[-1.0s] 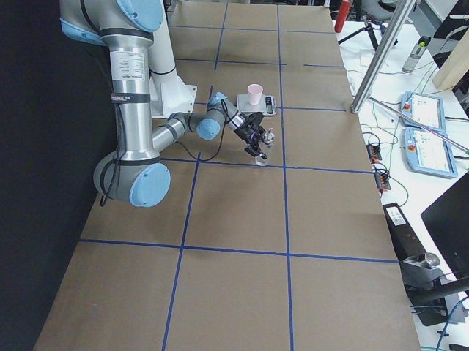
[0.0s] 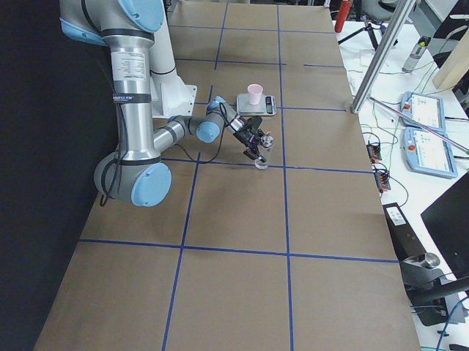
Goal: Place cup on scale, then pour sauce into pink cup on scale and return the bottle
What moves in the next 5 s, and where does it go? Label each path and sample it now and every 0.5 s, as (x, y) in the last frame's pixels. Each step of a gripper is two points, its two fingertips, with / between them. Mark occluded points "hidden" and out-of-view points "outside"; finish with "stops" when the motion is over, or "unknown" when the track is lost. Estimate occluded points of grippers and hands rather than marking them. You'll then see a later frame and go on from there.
robot's right gripper: (270, 152)/(265, 162) (270, 152)/(265, 162) (270, 152)/(265, 161) (270, 152)/(265, 161) (270, 152)/(265, 161) (269, 150)/(263, 162) (265, 146)/(259, 160) (260, 141)/(254, 155) (248, 133)/(242, 146) (233, 122)/(225, 135) (237, 105)/(228, 120)

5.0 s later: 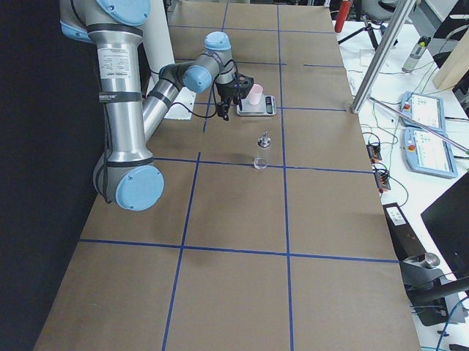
robot's right gripper: (235, 106)/(227, 121) (255, 105)/(249, 123) (274, 134)/(273, 154) (272, 182)/(278, 205) (259, 224)/(266, 249) (261, 230)/(269, 256) (266, 229)/(272, 255) (271, 214)/(273, 240) stops

